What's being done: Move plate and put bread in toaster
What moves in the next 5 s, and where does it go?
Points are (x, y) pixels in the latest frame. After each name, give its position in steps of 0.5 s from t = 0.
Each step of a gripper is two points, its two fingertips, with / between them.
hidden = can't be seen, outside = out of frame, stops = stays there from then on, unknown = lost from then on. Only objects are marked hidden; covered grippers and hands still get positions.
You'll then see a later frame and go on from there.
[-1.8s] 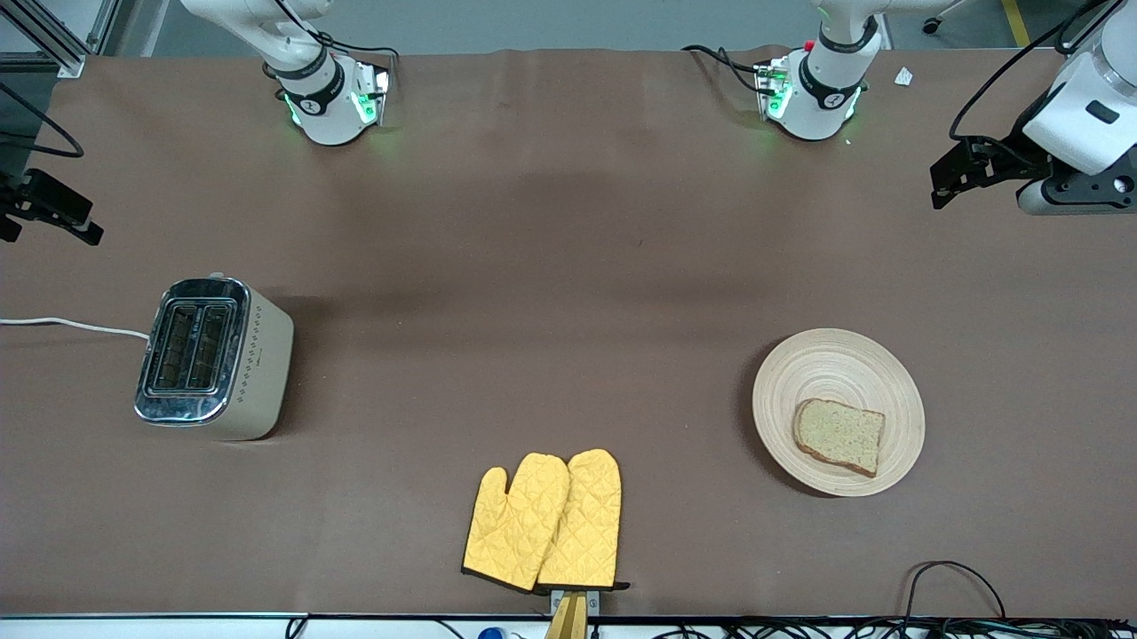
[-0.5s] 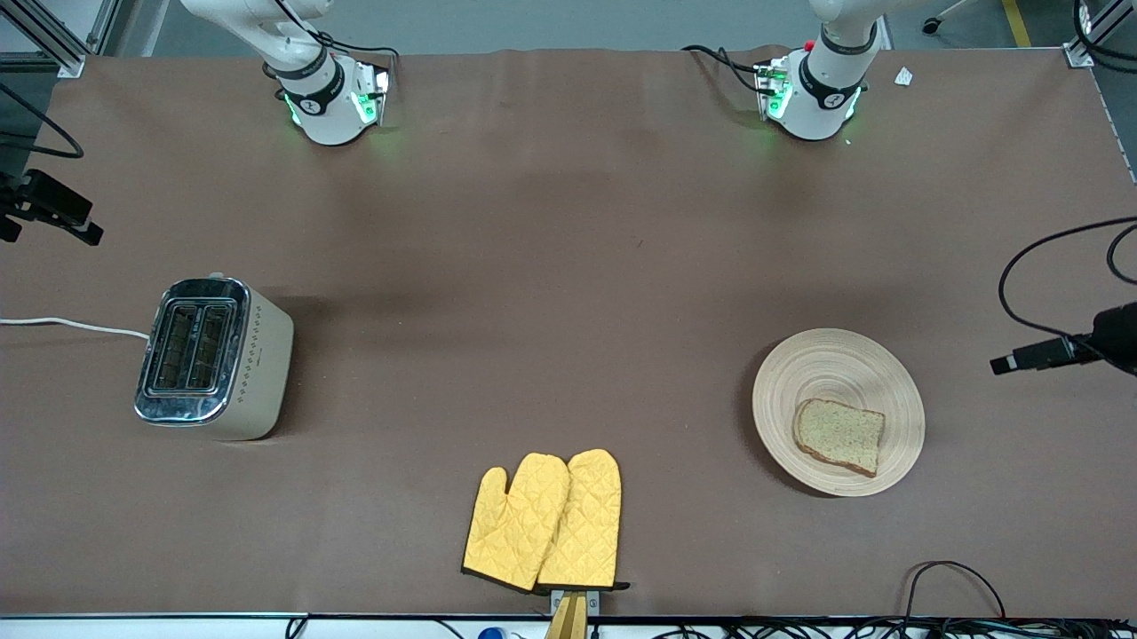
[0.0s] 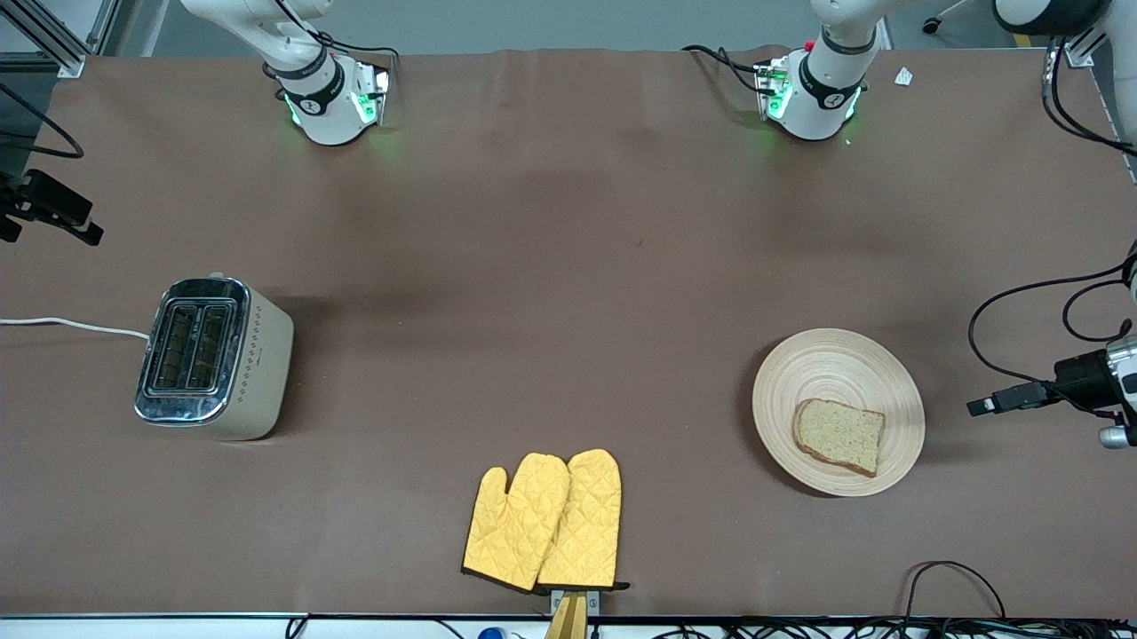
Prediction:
round wooden plate: (839, 412) (839, 412) (839, 412) (830, 415) (820, 417) (788, 416) (710, 400) (602, 377) (551, 371) (524, 371) (515, 369)
slice of bread: (839, 435) (839, 435) (839, 435) (830, 438) (822, 442) (788, 442) (710, 427) (600, 403) (550, 395) (526, 394) (517, 392)
robot's left gripper: (972, 410)/(993, 408) (944, 424)/(952, 423) (924, 426)/(929, 425) (907, 421)/(909, 421) (900, 419)/(901, 419) (859, 424)/(859, 425) (787, 415)/(787, 417) (666, 401)/(668, 403) (604, 384)/(606, 385) (588, 380)/(591, 381) (575, 374)/(583, 377)
robot's right gripper: (18, 233)/(95, 237) (18, 233)/(95, 237) (18, 233)/(95, 237) (18, 233)/(95, 237) (18, 233)/(95, 237) (18, 233)/(95, 237) (16, 234)/(93, 239) (15, 235)/(92, 239) (14, 235)/(92, 239) (40, 232)/(114, 235) (123, 251)/(190, 253)

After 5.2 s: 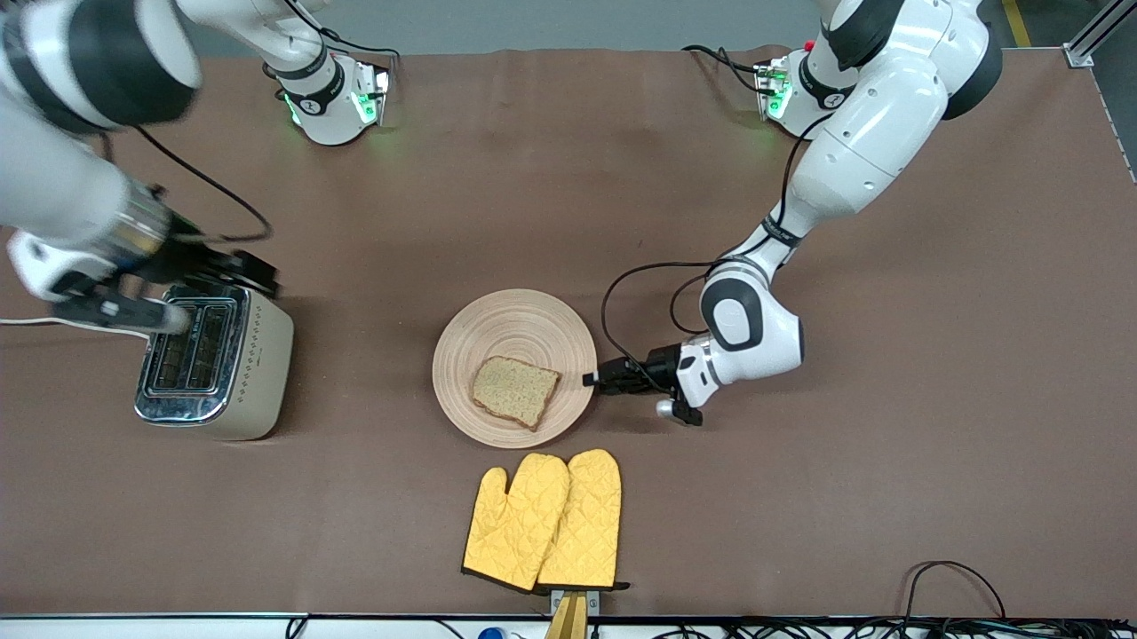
slice of bread: (515, 390) (515, 390) (515, 390) (515, 390) (515, 390) (515, 390) (509, 395) (463, 395) (377, 368) (295, 353) (212, 337)
robot's left gripper: (582, 381)/(597, 387) (677, 438)/(704, 442) (750, 462)/(791, 462) (836, 420)/(891, 418) (891, 340)/(955, 337) (908, 306)/(975, 302) (924, 287)/(994, 282) (946, 254)/(1019, 247) (935, 208)/(1011, 206) (936, 200)/(1012, 198) (927, 193)/(1003, 192)
robot's right gripper: (203, 283)/(266, 289) (341, 354)/(392, 367) (440, 380)/(483, 390) (451, 394)/(483, 402) (459, 395)/(483, 401) (476, 396)/(477, 396) (471, 398)/(472, 398) (432, 391)/(434, 392) (327, 369)/(329, 369) (210, 342)/(212, 342) (120, 325)/(123, 325)

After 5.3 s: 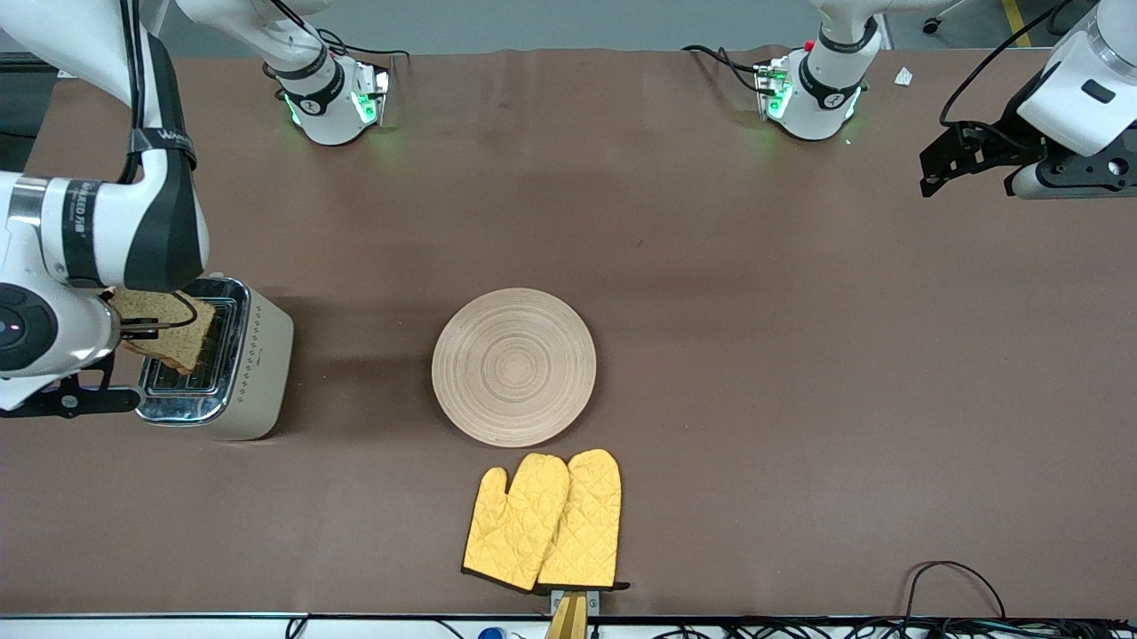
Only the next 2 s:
slice of bread: (167, 328) (180, 341) (187, 349) stops
robot's right gripper: (106, 325)/(109, 325) (119, 337)/(122, 337) (132, 343)/(133, 343) (146, 343)/(181, 345) (103, 329)/(162, 340)

